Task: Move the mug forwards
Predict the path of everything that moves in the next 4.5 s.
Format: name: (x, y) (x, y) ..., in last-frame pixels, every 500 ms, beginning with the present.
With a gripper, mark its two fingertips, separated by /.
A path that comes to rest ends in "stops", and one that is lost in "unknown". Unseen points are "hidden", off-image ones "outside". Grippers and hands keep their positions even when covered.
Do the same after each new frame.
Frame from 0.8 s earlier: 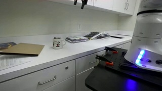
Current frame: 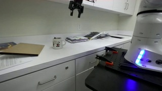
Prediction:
white cartoon mug: (58, 43) (58, 43) (58, 43) (58, 43) (59, 43) (63, 43) (67, 42) (70, 42) (73, 44) (76, 45)
black robot gripper: (71, 16)/(79, 18) (65, 29)/(73, 29) (61, 36)/(69, 35) (59, 39)/(66, 39) (62, 40)/(64, 40) (65, 40)/(66, 39) (69, 39)/(70, 38) (72, 39)/(74, 38) (75, 40)/(77, 39) (78, 41)/(80, 40)

